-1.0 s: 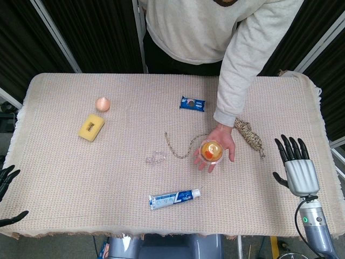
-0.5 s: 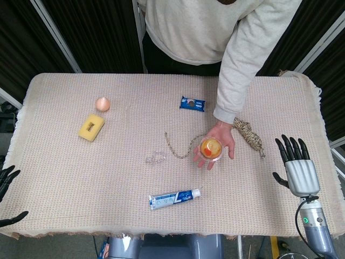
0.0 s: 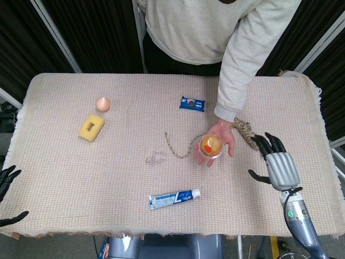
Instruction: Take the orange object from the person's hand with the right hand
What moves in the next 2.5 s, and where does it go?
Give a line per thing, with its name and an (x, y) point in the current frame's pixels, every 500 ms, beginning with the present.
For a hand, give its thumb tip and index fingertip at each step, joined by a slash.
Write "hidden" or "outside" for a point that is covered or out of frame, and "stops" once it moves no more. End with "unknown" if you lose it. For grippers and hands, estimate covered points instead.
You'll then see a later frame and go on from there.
orange fruit jelly cup: (211, 146) (209, 146) (207, 146) (203, 147) (226, 151) (247, 165)
right robot hand: (250, 170)/(252, 138) (217, 162)/(214, 131) (199, 158)/(196, 134) (196, 153)/(195, 139) (219, 156)/(220, 144) (240, 169)/(242, 159)
human hand: (231, 156)/(209, 166) (230, 156)/(207, 166) (228, 156)/(205, 166) (226, 156)/(201, 167) (223, 154)/(198, 164) (223, 155)/(198, 163)

